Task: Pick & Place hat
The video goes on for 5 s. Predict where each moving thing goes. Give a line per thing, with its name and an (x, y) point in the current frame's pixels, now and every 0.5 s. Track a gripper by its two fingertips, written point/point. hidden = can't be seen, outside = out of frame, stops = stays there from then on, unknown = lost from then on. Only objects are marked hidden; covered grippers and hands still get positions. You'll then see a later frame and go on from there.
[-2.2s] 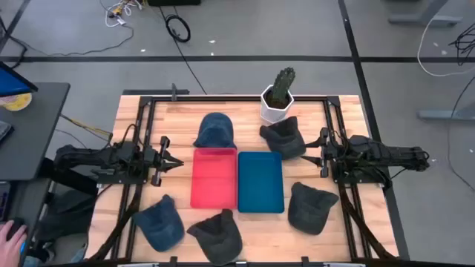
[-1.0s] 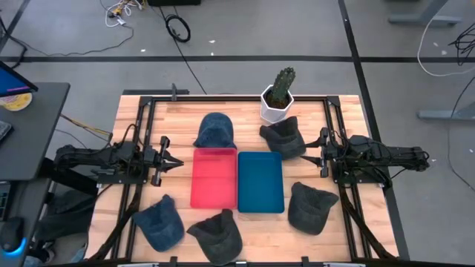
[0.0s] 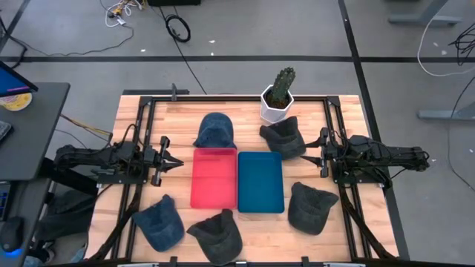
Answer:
robot's right gripper: (300, 157)/(300, 147) (300, 157)/(300, 147) (300, 157)/(300, 147) (300, 156)/(300, 146) (324, 143)/(324, 131) (402, 131)/(401, 116) (415, 116)/(410, 98) (385, 105)/(373, 92) (334, 141)/(333, 135) (326, 177)/(327, 169) (326, 199)/(328, 190)

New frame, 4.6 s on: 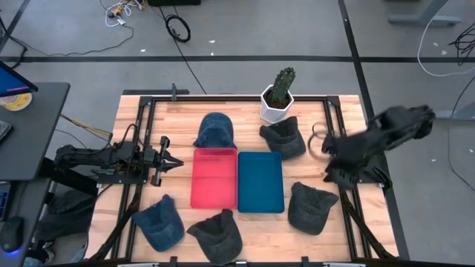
black baseball cap: (311, 208) (311, 208) (311, 208) (311, 208) (310, 208) (308, 210) (308, 214) (307, 218) (304, 213) (296, 201) (274, 192)
robot's right gripper: (325, 182)/(327, 173) (324, 201)/(327, 192) (310, 217)/(312, 208) (309, 225)/(308, 215) (314, 206)/(316, 197) (312, 206)/(315, 197) (309, 215)/(310, 207) (306, 217)/(306, 216) (313, 215)/(313, 215) (299, 197)/(299, 197) (273, 179)/(273, 179)

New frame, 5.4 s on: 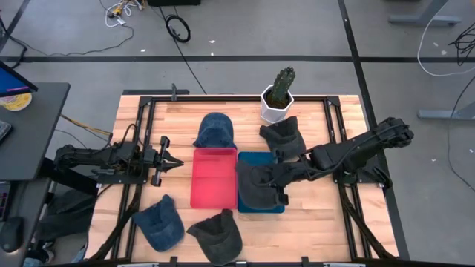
robot's right gripper: (262, 180)/(262, 180) (264, 178)/(264, 176) (260, 179)/(260, 175) (244, 202)/(242, 193) (237, 215)/(232, 201) (226, 230)/(221, 217) (224, 240)/(218, 229) (221, 247)/(215, 236) (221, 244)/(217, 236) (223, 247)/(223, 246) (217, 235)/(217, 235)

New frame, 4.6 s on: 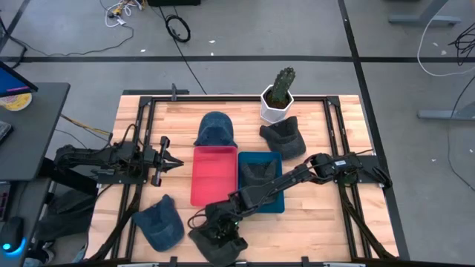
black baseball cap: (217, 241) (219, 230) (234, 213) (253, 190) (259, 182) stops
robot's right gripper: (222, 247)/(221, 246) (217, 236)/(217, 236) (242, 225)/(241, 224) (256, 196)/(256, 196) (264, 186)/(264, 186) (261, 186)/(261, 185) (260, 185)/(260, 184) (262, 180)/(262, 180) (261, 184)/(261, 181) (259, 190)/(258, 181) (255, 189)/(255, 179)

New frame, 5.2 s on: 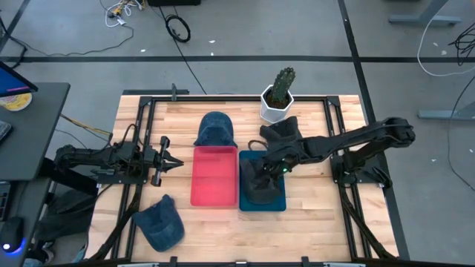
black baseball cap: (284, 138) (284, 138) (284, 138) (284, 138) (284, 138) (284, 138) (291, 139) (299, 141) (294, 150) (269, 170) (260, 178)
robot's right gripper: (256, 189)/(255, 179) (266, 167)/(268, 157) (278, 158)/(279, 147) (289, 141)/(291, 130) (285, 142)/(286, 133) (285, 145)/(286, 136) (290, 143)/(290, 142) (303, 144)/(303, 144) (295, 147)/(295, 147) (270, 173)/(270, 173) (262, 185)/(262, 185)

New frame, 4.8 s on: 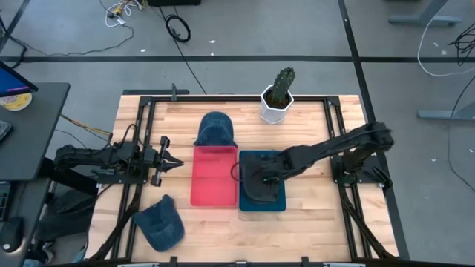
robot's right gripper: (265, 180)/(265, 180) (262, 185)/(262, 185) (262, 188)/(263, 182) (260, 182)/(261, 173) (263, 160)/(263, 151) (297, 157)/(294, 146) (322, 155)/(319, 145) (315, 156)/(313, 146) (301, 157)/(301, 148) (297, 159)/(297, 150) (297, 159)/(297, 150)

